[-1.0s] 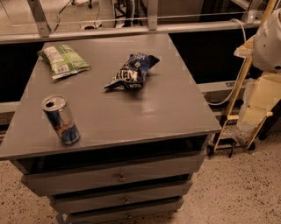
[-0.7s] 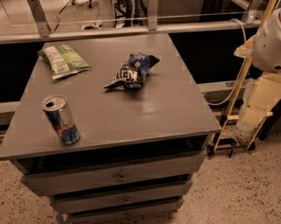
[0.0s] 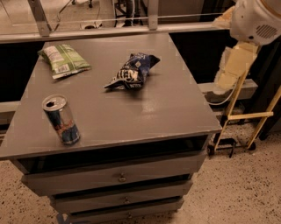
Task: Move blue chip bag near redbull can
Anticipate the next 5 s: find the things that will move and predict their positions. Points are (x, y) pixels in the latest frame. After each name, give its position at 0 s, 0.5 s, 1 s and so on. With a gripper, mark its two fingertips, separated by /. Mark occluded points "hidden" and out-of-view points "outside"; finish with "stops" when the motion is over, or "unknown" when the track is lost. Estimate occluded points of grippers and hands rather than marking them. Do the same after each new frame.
blue chip bag: (133, 73) (133, 73) (133, 73) (132, 73) (132, 72) (129, 74) (125, 75) (124, 76) (128, 74) (124, 53) (125, 50)
robot gripper with yellow fingers: (213, 24)/(218, 91) (182, 5)/(184, 69) (152, 3)/(151, 62) (149, 22)/(144, 74) (151, 44)/(144, 88) (148, 55)/(143, 85) (145, 66)/(142, 82) (144, 70)/(143, 76) (147, 61)/(147, 66) (145, 37)/(146, 42) (145, 30)/(147, 37)

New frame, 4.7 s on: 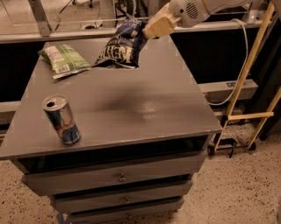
blue chip bag: (122, 46) (126, 51) (130, 57) (131, 75) (132, 92) (123, 107) (115, 116) (106, 119) (103, 120) stops
robot gripper with yellow fingers: (144, 29)/(145, 35) (146, 31)/(147, 38) (148, 32)/(149, 41) (146, 47)/(147, 56) (143, 61)/(146, 71) (131, 73)/(134, 82) (122, 82)/(126, 91) (113, 85)/(117, 94) (110, 86)/(113, 95) (107, 85)/(114, 101) (103, 69)/(125, 116)

